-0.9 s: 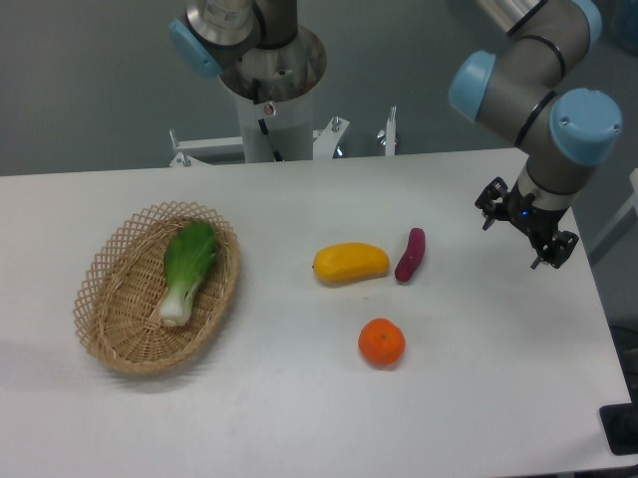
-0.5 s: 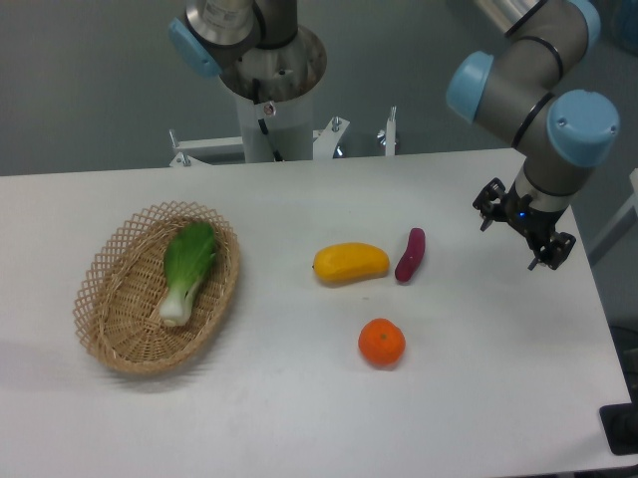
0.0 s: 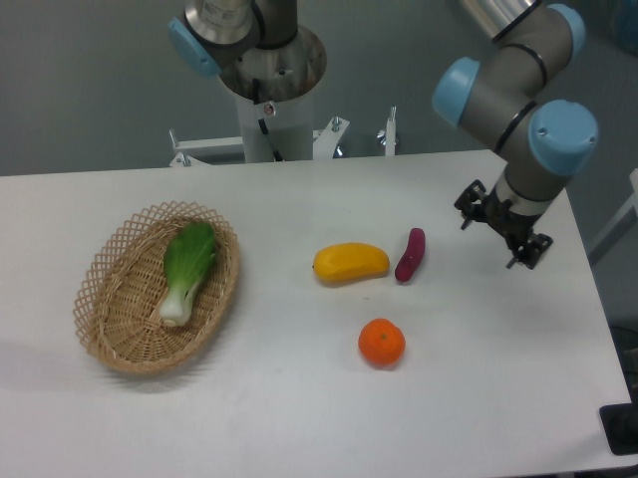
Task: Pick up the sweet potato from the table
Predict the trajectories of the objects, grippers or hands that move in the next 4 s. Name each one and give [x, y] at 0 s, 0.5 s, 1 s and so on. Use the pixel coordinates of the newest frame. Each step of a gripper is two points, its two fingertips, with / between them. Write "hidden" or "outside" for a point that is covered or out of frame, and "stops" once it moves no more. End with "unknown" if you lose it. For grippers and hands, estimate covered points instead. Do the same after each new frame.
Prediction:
purple sweet potato: [410, 255] [410, 255] [410, 255] [410, 255] [409, 254] [425, 257] [448, 268] [472, 282] [495, 295]
gripper: [511, 262]/[469, 227] [461, 253]/[422, 220] [439, 261]/[398, 231] [431, 266]/[393, 237] [413, 260]/[405, 254] [418, 258]/[417, 258] [464, 266]/[463, 265] [490, 278]/[489, 277] [502, 299]/[501, 298]

